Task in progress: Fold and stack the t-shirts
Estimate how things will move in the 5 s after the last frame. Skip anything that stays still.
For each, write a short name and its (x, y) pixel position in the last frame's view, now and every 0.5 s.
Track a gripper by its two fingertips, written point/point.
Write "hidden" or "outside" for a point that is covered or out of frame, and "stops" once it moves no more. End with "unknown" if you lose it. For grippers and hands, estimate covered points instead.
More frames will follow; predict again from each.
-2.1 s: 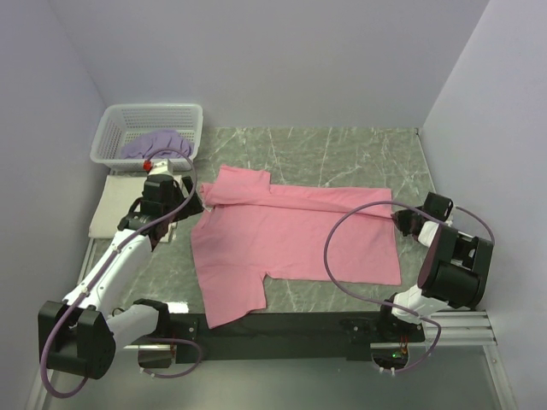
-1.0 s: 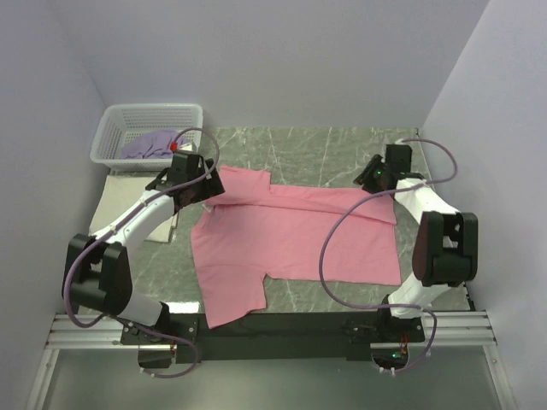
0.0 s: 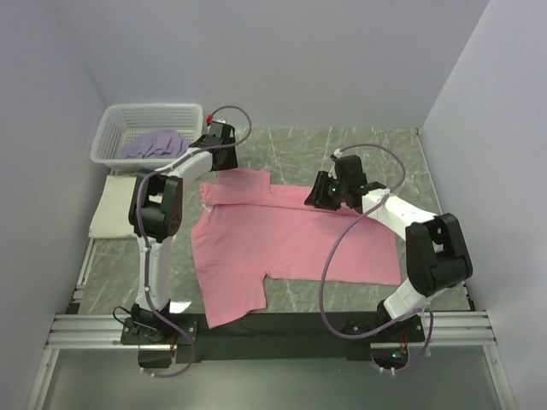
robot's left gripper: (218, 168)/(232, 166) (227, 168)/(230, 168) (227, 167)/(227, 167) (242, 195)/(243, 195) (239, 226)/(240, 226) (231, 242)/(236, 242) (221, 242)/(249, 241) (229, 215)/(247, 214) (241, 214)/(245, 213) (255, 218)/(255, 218) (278, 240)/(282, 241)
robot's right gripper: (305, 202)/(313, 205) (304, 209)/(312, 211) (306, 206)/(314, 208) (315, 211)/(323, 213) (321, 217)/(330, 218) (318, 223)/(327, 224) (316, 224)/(325, 225) (320, 219)/(329, 219) (322, 224)/(331, 224) (324, 225)/(333, 225) (326, 227)/(335, 227)

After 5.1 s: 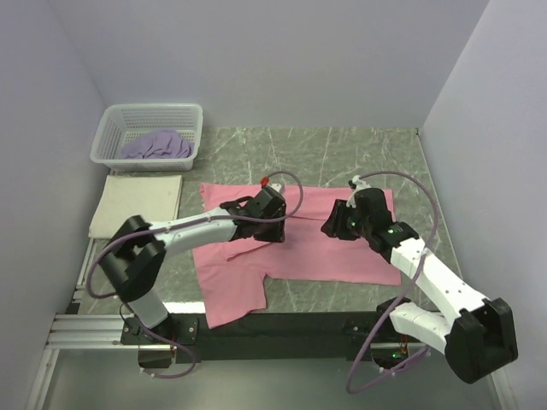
robot's left gripper: (273, 237)/(283, 238) (239, 244)/(242, 244) (229, 261)/(232, 260) (214, 237)/(233, 230) (220, 233)/(231, 228) (211, 244)/(225, 236) (213, 190)/(217, 188) (207, 196)/(209, 195) (201, 196)/(203, 195) stops
robot's right gripper: (321, 228)/(330, 229) (270, 227)/(277, 228) (267, 246)/(274, 247) (332, 204)/(340, 208) (375, 216)/(381, 222) (387, 216)/(392, 221) (382, 198)/(383, 199) (382, 198)/(382, 199) (388, 197)/(388, 197) (384, 185)/(390, 189) (378, 190)/(386, 195)

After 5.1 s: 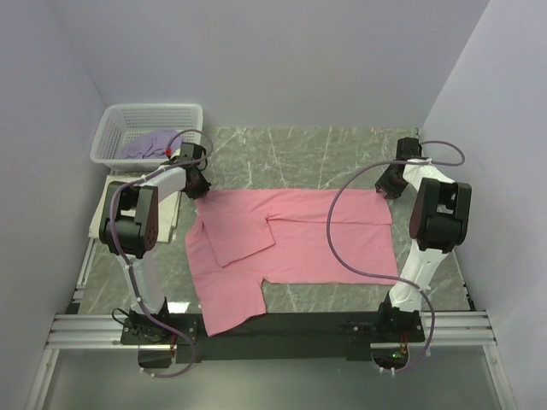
pink t-shirt: (280, 245) (283, 242) (290, 234) stops
robot's left gripper: (202, 196)/(205, 194) (203, 193)/(206, 192) (207, 190)/(212, 187) (202, 186)/(225, 173) (179, 227)/(204, 212) (196, 263)/(209, 255) (201, 269)/(212, 263) (211, 268)/(214, 266) (212, 267)/(213, 267) stops
robot's right gripper: (378, 191)/(385, 197) (387, 191)/(387, 191) (391, 177)/(391, 177) (389, 158)/(404, 165) (379, 185)/(395, 194) (367, 211)/(383, 220) (374, 228)/(390, 236) (380, 244)/(394, 254) (393, 254)/(403, 263) (404, 259)/(410, 267) (402, 258)/(407, 265)

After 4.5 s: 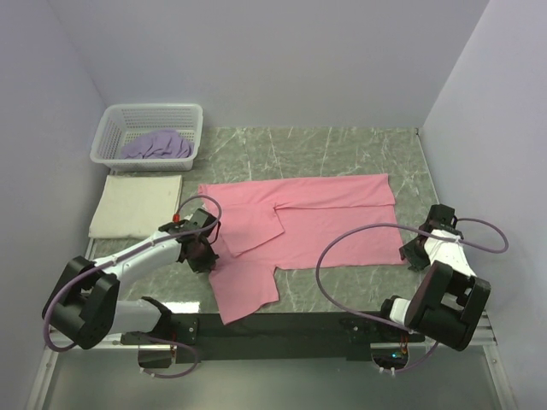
pink t-shirt: (290, 233) (290, 234) (289, 235) (290, 235) (290, 232) (288, 223) (285, 218) stops
robot's left gripper: (211, 268)/(212, 268) (210, 270)/(211, 270) (209, 271)/(210, 270) (208, 270)/(208, 270) (202, 260)/(203, 259) (200, 239)/(200, 239) (198, 231)/(199, 231) (197, 234)/(198, 233) (184, 225)/(206, 213) (187, 259)/(211, 246) (205, 275)/(223, 266)
robot's right gripper: (404, 259)/(410, 267) (402, 258)/(407, 265) (403, 261)/(403, 261) (409, 260)/(409, 260) (418, 247)/(418, 247) (408, 222)/(408, 222) (401, 213)/(401, 213) (395, 213)/(395, 213) (389, 207)/(398, 212) (313, 214)/(324, 216) (257, 262)/(267, 263)

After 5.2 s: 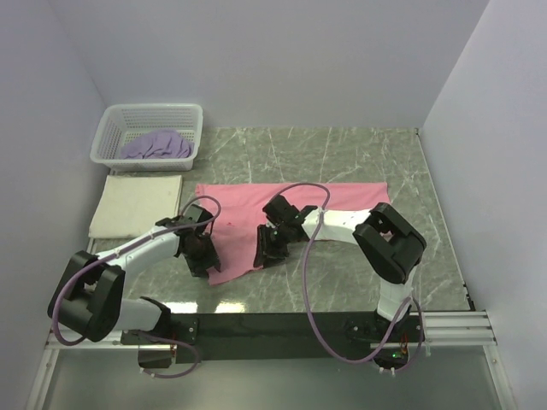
robot's left gripper: (209, 276)/(220, 271) (221, 227)/(221, 227) (224, 199)/(224, 199) (221, 192)/(221, 192) (222, 191)/(222, 191) (220, 197)/(220, 197) (207, 199)/(231, 189) (205, 213)/(231, 204) (203, 228)/(228, 221) stops
robot's right gripper: (255, 265)/(261, 266) (253, 244)/(253, 244) (260, 209)/(260, 209) (262, 205)/(262, 205) (264, 200)/(264, 200) (267, 201)/(267, 201) (270, 197)/(279, 200) (281, 213)/(291, 211) (284, 230)/(290, 227) (290, 217)/(290, 217) (299, 203)/(306, 200)

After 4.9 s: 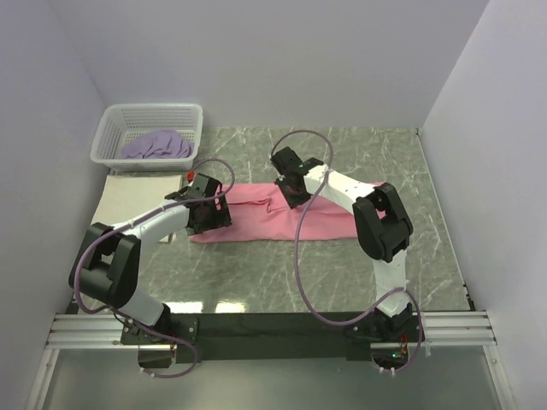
robot's left gripper: (202, 231)/(227, 225) (198, 226)/(223, 219) (196, 226)/(220, 218) (195, 225)/(219, 218) (195, 227)/(218, 220) (195, 227)/(218, 220) (194, 227)/(217, 220) (193, 228)/(215, 221) stops
robot's right gripper: (295, 206)/(300, 204) (358, 199)/(365, 201) (383, 219)/(390, 226) (387, 225)/(394, 232) (391, 235)/(392, 236) (393, 242)/(395, 246) (395, 208)/(402, 214) (386, 212)/(392, 216) (388, 214)/(388, 215) (393, 215)/(393, 215) (398, 214)/(398, 214)

